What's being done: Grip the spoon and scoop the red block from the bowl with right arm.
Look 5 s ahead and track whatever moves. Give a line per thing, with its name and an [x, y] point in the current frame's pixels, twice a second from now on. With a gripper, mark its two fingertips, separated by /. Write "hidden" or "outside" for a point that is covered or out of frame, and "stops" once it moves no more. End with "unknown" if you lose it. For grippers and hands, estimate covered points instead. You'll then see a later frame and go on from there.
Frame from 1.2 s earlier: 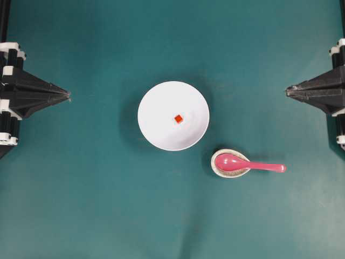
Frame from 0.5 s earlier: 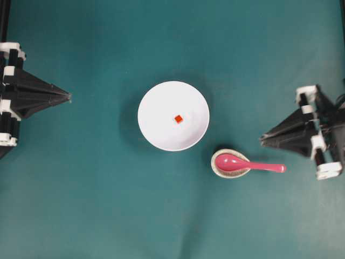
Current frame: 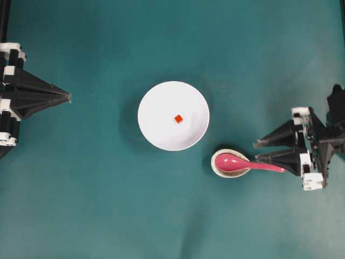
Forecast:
pink spoon: [248, 164] [248, 164] [248, 165] [247, 164] [247, 163] [237, 155] [223, 144] [209, 134] [204, 123] [200, 115] [185, 113]
small red block: [178, 119] [178, 119] [178, 119] [178, 119] [178, 119] [178, 119] [178, 119] [178, 119] [178, 119] [176, 119] [162, 117]
robot's left gripper: [55, 85]/[54, 91] [56, 86]/[55, 91] [57, 86]/[56, 92] [58, 87]/[57, 93] [59, 88]/[58, 94] [59, 88]/[59, 94] [62, 89]/[61, 95] [69, 92]/[68, 97] stops
robot's right gripper: [262, 168]/[258, 141] [266, 186]/[266, 160] [265, 184]/[265, 157] [265, 181]/[266, 154] [264, 179]/[265, 155] [263, 176]/[263, 157] [243, 156]/[243, 139] [223, 141]/[225, 126] [217, 122]/[220, 105] [212, 121]/[214, 103] [195, 119]/[197, 102]

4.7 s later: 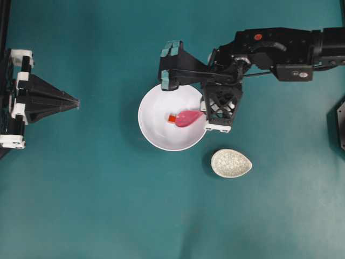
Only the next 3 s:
pink spoon: [195, 116] [178, 111] [177, 114] [185, 116] [191, 115] [193, 111] [195, 106]
small red block: [172, 119] [155, 115] [157, 116] [165, 118] [170, 115] [173, 110] [175, 106]
robot's right gripper: [206, 121]/[207, 104] [190, 119]/[191, 102] [182, 121]/[184, 103] [194, 129]/[196, 110] [216, 123]/[216, 102] [222, 117]/[221, 94] [221, 117]/[220, 94]

